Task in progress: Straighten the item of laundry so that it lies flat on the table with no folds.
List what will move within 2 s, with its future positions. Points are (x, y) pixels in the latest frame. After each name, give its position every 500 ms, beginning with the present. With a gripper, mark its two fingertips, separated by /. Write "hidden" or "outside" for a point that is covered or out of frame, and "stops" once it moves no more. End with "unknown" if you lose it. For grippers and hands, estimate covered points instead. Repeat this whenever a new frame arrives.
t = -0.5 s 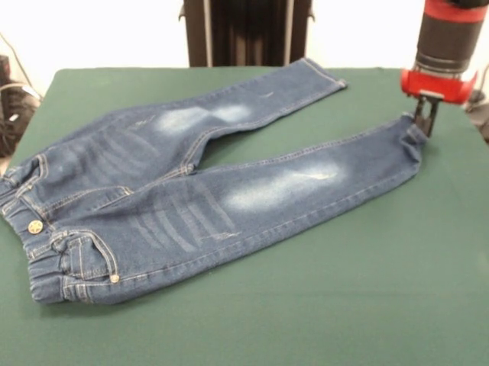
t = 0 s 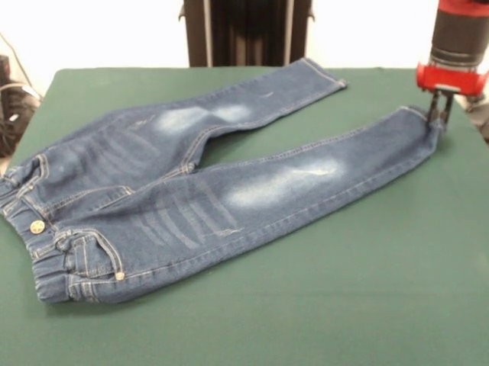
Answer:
robot gripper: (429, 126)/(443, 130) (422, 128)/(446, 131) (414, 124)/(449, 132) (416, 109)/(452, 119) (413, 90)/(449, 101)

